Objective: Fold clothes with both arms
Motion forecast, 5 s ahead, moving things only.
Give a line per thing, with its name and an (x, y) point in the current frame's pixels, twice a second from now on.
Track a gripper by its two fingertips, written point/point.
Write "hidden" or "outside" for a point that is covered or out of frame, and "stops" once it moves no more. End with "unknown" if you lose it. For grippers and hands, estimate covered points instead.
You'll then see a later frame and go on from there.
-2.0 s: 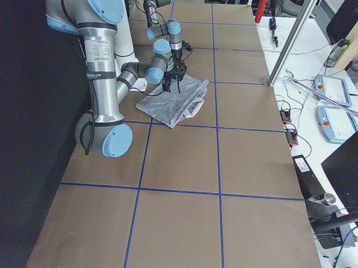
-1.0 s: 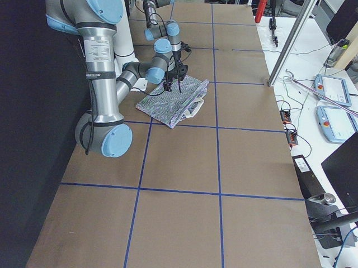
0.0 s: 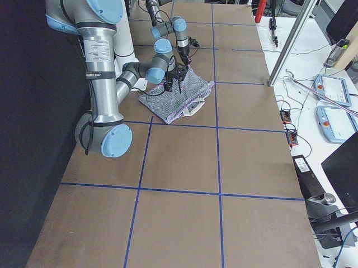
striped shirt: (178, 96) (188, 91) (197, 86) (202, 85) (205, 84) stops
robot's left gripper: (190, 68)/(190, 68) (205, 64)/(205, 64) (219, 67)/(219, 67) (229, 69)/(229, 69) (233, 71)/(233, 71) (235, 69)/(237, 71) (234, 60)/(237, 65) (222, 48)/(225, 53) (213, 43)/(215, 49) stops
robot's right gripper: (176, 80)/(171, 91) (177, 80)/(171, 92) (177, 80)/(172, 91) (178, 78)/(172, 90) (178, 77)/(173, 89) (178, 77)/(173, 89) (181, 80)/(175, 91) (185, 82)/(181, 91) (184, 83)/(182, 92) (179, 86)/(179, 93) (178, 88)/(179, 95)

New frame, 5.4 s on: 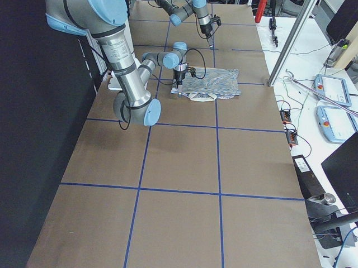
robot's right gripper: (178, 91)/(180, 97) (180, 95)/(181, 101) (182, 92)/(184, 99) (189, 86)/(191, 93) (189, 89)/(191, 95) (188, 91)/(191, 97) (188, 93)/(191, 99) (188, 100)/(191, 106) (193, 94)/(195, 100) (197, 89)/(200, 95) (195, 92)/(198, 98)

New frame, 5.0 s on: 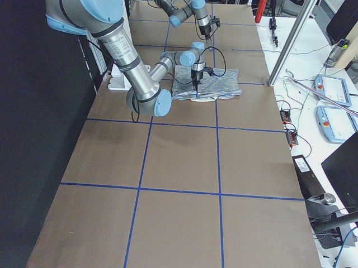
robot's left gripper: (210, 47)/(211, 52) (210, 47)/(211, 52) (210, 48)/(211, 53) (210, 47)/(211, 52) (208, 46)/(209, 51) (207, 41)/(207, 47) (207, 40)/(207, 46) (207, 40)/(207, 46) (208, 40)/(208, 45) (205, 39)/(207, 44) (187, 53)/(192, 58)
robot's right gripper: (195, 92)/(198, 98) (196, 94)/(199, 100) (200, 100)/(204, 106) (208, 99)/(213, 106) (215, 88)/(220, 95) (222, 86)/(226, 93) (222, 88)/(226, 95) (224, 93)/(228, 99) (237, 106)/(245, 113) (233, 96)/(239, 105) (214, 88)/(215, 98)

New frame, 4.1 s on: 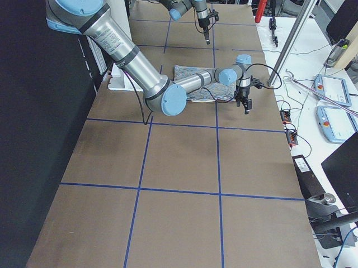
robot's left gripper: (208, 39)/(209, 45) (203, 41)/(205, 46) (183, 55)/(189, 60) (176, 62)/(182, 68) (175, 65)/(181, 71) (175, 67)/(179, 71) (177, 69)/(177, 69) (177, 68)/(178, 68) (177, 66)/(177, 67) stops
robot's right gripper: (239, 107)/(246, 114) (229, 94)/(234, 103) (211, 87)/(211, 97) (202, 85)/(201, 95) (201, 85)/(200, 95) (201, 85)/(200, 95) (201, 85)/(200, 95) (198, 82)/(196, 92) (190, 79)/(184, 88) (178, 81)/(170, 88) (176, 83)/(167, 90)

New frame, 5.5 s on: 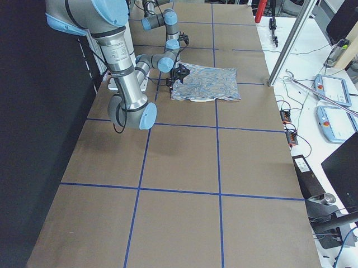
striped shirt: (205, 83) (204, 83) (204, 83) (204, 83) (202, 83) (199, 82) (195, 82) (195, 82) (198, 83) (201, 83) (205, 83)
robot's left gripper: (176, 64)/(176, 64) (176, 64)/(176, 64) (176, 64)/(176, 64) (176, 64)/(176, 64) (176, 64)/(176, 64) (175, 64)/(175, 64) (170, 61)/(170, 61) (166, 61)/(166, 62) (180, 60)/(181, 60) (188, 63)/(188, 63) (206, 62)/(206, 63)
robot's right gripper: (182, 84)/(173, 90) (180, 86)/(171, 92) (178, 87)/(169, 92) (176, 88)/(174, 89) (177, 88)/(176, 88) (175, 86)/(175, 86) (166, 81)/(166, 82) (168, 81)/(167, 81) (184, 80)/(183, 80) (196, 82)/(195, 82) (212, 81)/(211, 83)

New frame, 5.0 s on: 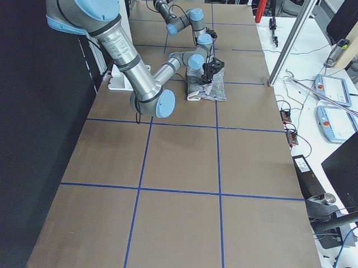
robot's left gripper: (203, 62)/(204, 62) (220, 59)/(224, 62) (223, 54)/(228, 58) (226, 42)/(230, 46) (227, 39)/(231, 43) (227, 39)/(230, 43) (227, 39)/(231, 43) (219, 50)/(222, 55) (210, 63)/(212, 68) (211, 67)/(213, 71) (212, 68)/(212, 71)
robot's right gripper: (210, 81)/(209, 82) (228, 85)/(224, 91) (232, 82)/(228, 91) (218, 78)/(218, 86) (210, 87)/(213, 93) (217, 93)/(221, 97) (227, 96)/(232, 102) (233, 91)/(238, 99) (236, 90)/(240, 99) stops

